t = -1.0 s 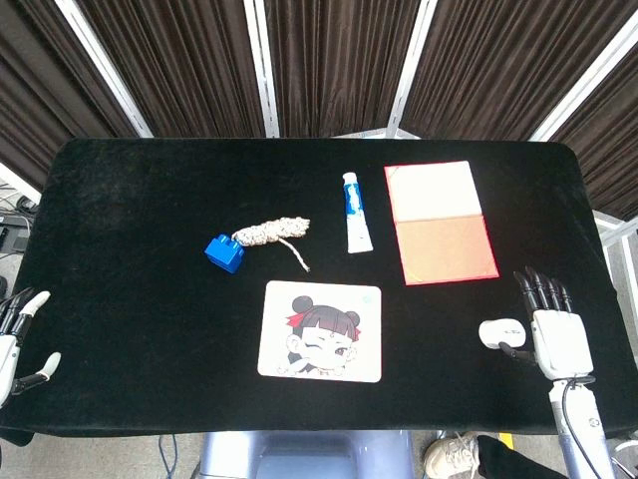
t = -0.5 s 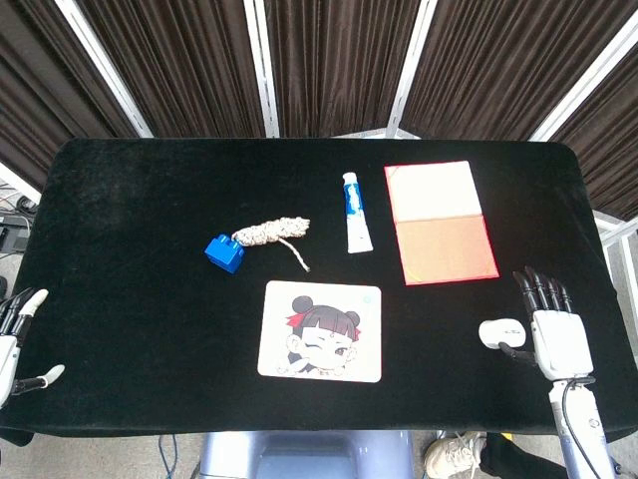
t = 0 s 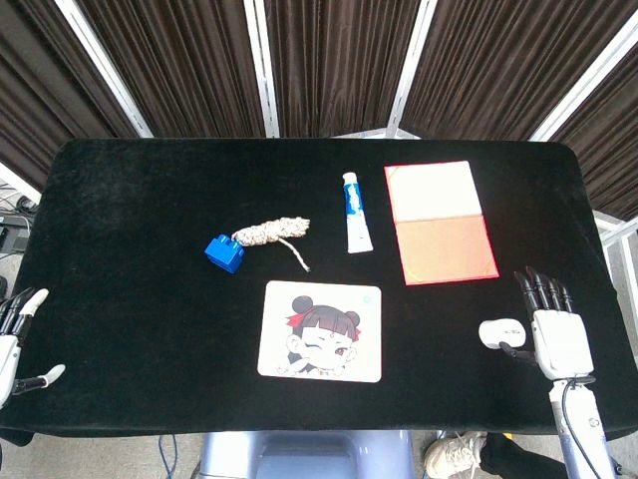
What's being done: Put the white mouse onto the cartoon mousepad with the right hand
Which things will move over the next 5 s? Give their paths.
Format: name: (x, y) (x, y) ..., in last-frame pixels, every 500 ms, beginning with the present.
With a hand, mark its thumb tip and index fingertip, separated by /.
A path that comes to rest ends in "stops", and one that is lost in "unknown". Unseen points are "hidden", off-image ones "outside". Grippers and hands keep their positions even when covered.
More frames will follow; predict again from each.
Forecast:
white computer mouse: (502, 333) (502, 333) (502, 333) (502, 333) (502, 333) (502, 333) (502, 333) (502, 333) (509, 327) (510, 308) (480, 290)
right robot hand: (500, 344)/(515, 272) (510, 341)/(523, 269) (541, 338)/(558, 266) (533, 349)/(542, 282) (516, 351)/(518, 294) (497, 355)/(496, 306) (492, 352)/(488, 311) (490, 348)/(487, 318) (496, 341)/(494, 312) (496, 323)/(494, 294) (470, 306)/(463, 278)

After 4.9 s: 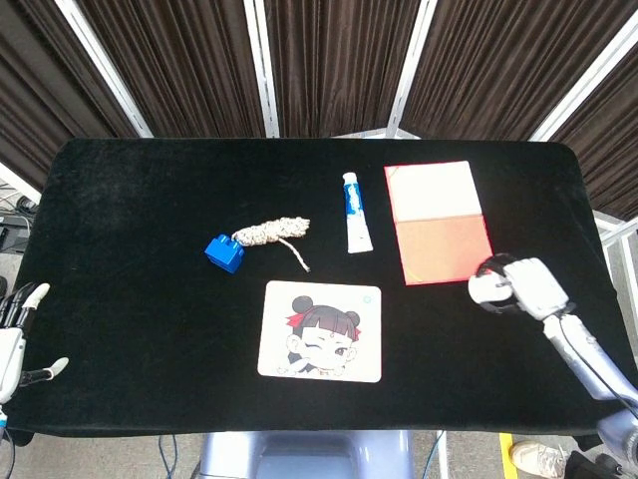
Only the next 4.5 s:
white computer mouse: (492, 287) (428, 298) (370, 307) (334, 327) (321, 335) stops
right robot hand: (480, 303)/(477, 274) (426, 315)/(409, 290) (374, 320)/(352, 300) (344, 341)/(318, 326) (331, 354)/(305, 342) (330, 353)/(301, 338) (346, 345)/(310, 316) (397, 316)/(377, 271) (463, 311)/(463, 256) (498, 322)/(511, 258)

